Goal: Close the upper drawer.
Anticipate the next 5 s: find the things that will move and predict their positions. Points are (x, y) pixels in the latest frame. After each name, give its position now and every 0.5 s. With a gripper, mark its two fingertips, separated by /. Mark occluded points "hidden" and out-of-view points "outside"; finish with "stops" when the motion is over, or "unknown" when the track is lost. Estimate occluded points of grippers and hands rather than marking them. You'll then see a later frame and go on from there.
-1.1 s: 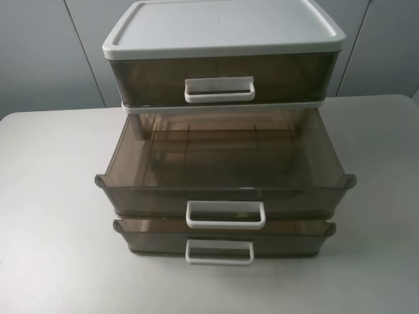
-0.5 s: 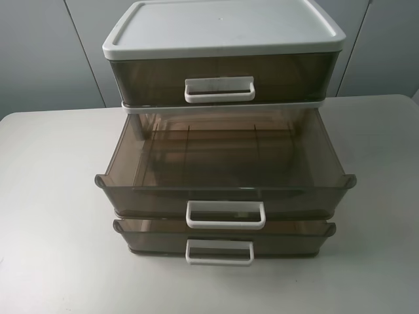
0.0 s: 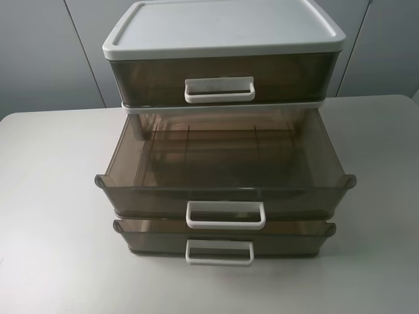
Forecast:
translucent brown drawer with white handle: (225, 166) (225, 166) (225, 166) (225, 165) (225, 159) (225, 154) (224, 147) (224, 140) (224, 132) (223, 127) (223, 127)
black robot gripper: outside outside outside (232, 287)/(304, 311) (228, 285)/(287, 307) (225, 283)/(270, 303) (224, 270)/(259, 288) (227, 241)/(256, 257) (229, 211)/(253, 226) (251, 178)/(268, 191) (304, 139)/(316, 150)

